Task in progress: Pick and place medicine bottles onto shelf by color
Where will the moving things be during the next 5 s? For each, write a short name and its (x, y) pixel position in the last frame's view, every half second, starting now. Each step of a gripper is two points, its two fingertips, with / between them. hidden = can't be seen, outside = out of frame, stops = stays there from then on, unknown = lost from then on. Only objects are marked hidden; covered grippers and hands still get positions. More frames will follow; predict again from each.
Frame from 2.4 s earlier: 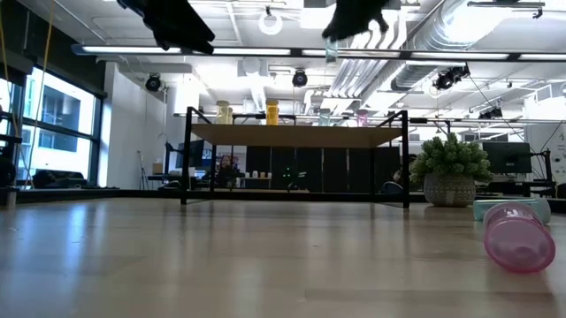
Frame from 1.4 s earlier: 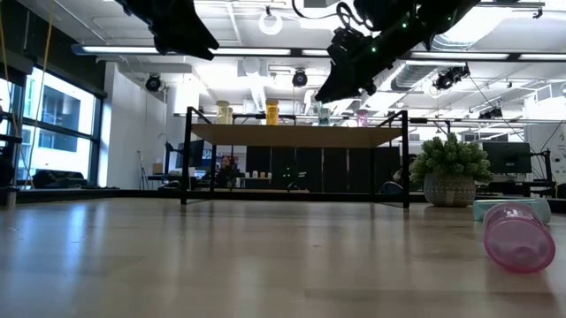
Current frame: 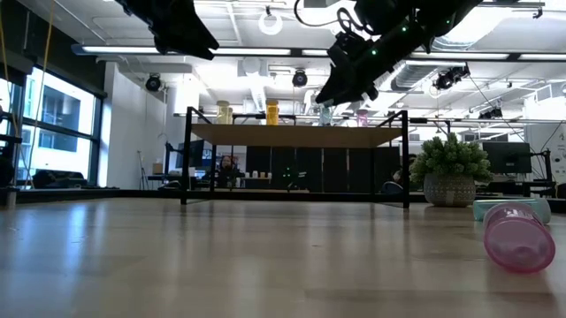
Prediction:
pink medicine bottle: (517, 237) (517, 237) (517, 237) (517, 237) (517, 237) (517, 237) (515, 237) (508, 237) (521, 240) (483, 232) (266, 104)
robot's left gripper: (213, 58)/(217, 49) (213, 58)/(217, 49) (209, 61)/(216, 54) (210, 40)/(218, 35) (203, 37)/(204, 30) (196, 44)/(195, 37) (197, 41)/(194, 32) (197, 42)/(194, 32) (196, 43)/(193, 33) (194, 44)/(190, 33) (176, 23)/outside
robot's right gripper: (316, 102)/(323, 106) (317, 91)/(324, 96) (318, 49)/(325, 58) (320, 9)/(333, 31) (350, 10)/(384, 32) (433, 46)/(508, 65) (459, 153)/(542, 174) (468, 202)/(547, 217) (478, 232)/outside (493, 243)/(537, 253) (223, 91)/(239, 112)

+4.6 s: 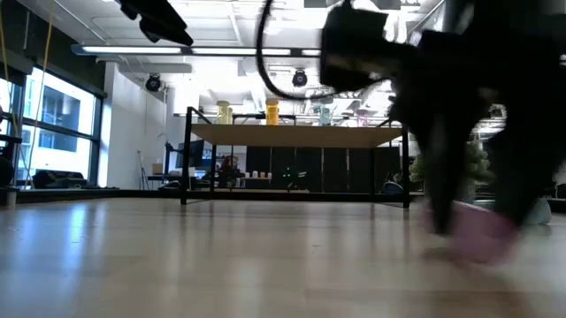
pink medicine bottle: (472, 231) (215, 72) (179, 4) hidden hidden hidden hidden hidden hidden (225, 1) (242, 7)
robot's left gripper: (191, 44)/(185, 30) (172, 15)/outside (169, 5)/outside outside outside outside outside outside outside outside (251, 8)/outside
robot's right gripper: (447, 231)/(486, 242) (202, 63)/(215, 84) outside/(174, 11) outside outside outside outside outside outside outside outside

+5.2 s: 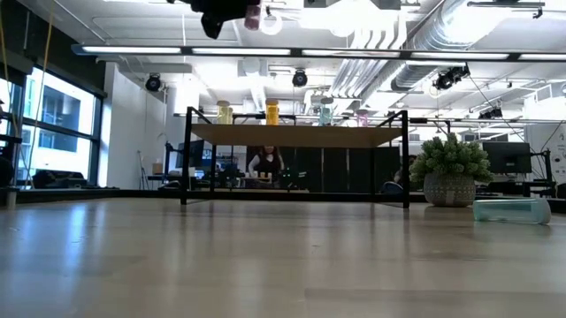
pink medicine bottle: (253, 11) (262, 5) (267, 2) (267, 2) (268, 3) (293, 2) (350, 1) (358, 49) (363, 87) (365, 106) (366, 116)
robot's left gripper: (259, 11)/(259, 3) (269, 5)/outside outside outside (270, 1)/outside (266, 14)/outside (266, 14)/outside (266, 14)/outside (265, 16)/(270, 1) (264, 17)/(270, 2) (263, 21)/(269, 7)
robot's right gripper: outside outside outside outside outside outside outside (359, 38)/(363, 42) (362, 80)/(365, 83) (358, 102)/(362, 104) (361, 106)/(365, 108)

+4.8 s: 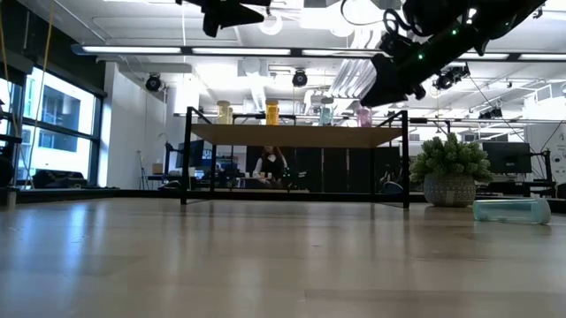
robot's left gripper: (264, 19)/(270, 4) (262, 21)/(269, 8) (262, 21)/(268, 9) (262, 21)/(269, 9) (259, 21)/(265, 9) (234, 22)/(237, 7) (225, 7)/outside (216, 12)/outside (184, 16)/outside (177, 5)/outside outside
robot's right gripper: (361, 105)/(365, 107) (362, 108)/(366, 110) (362, 109)/(367, 112) (360, 105)/(368, 109) (354, 76)/(361, 82) (354, 44)/(360, 56) (373, 41)/(382, 57) (416, 44)/(435, 64) (449, 72)/(472, 90) (458, 102)/(471, 112) (468, 115)/(464, 123)

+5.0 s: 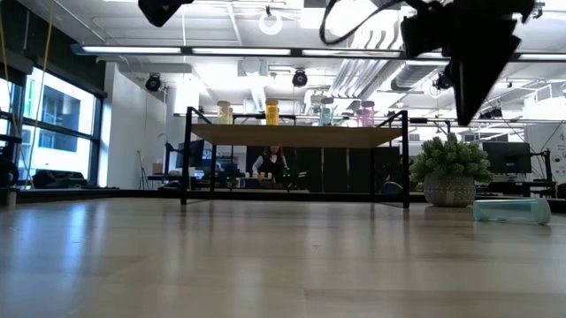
teal medicine bottle: (512, 211) (512, 211) (512, 211) (512, 211) (511, 211) (416, 138) (278, 19) hidden hidden hidden hidden
robot's left gripper: outside (194, 5)/outside (194, 5)/outside (197, 10)/outside (196, 10)/outside (197, 8)/outside outside outside outside outside outside
robot's right gripper: (470, 118)/(465, 126) (499, 170)/(488, 172) (511, 196)/(500, 197) (517, 217)/(507, 217) (511, 217)/(507, 218) (412, 153)/(418, 167) outside/(253, 9) outside outside outside outside

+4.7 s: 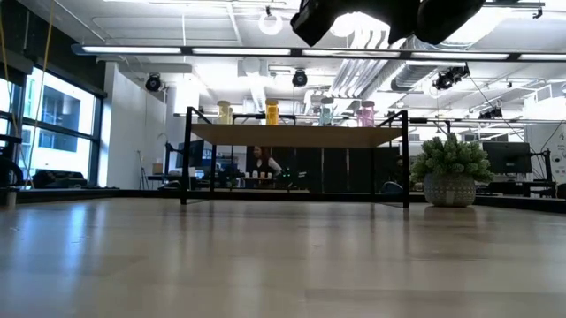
robot's right gripper: outside outside outside outside outside outside outside outside outside/(242, 2) outside/(245, 3) outside

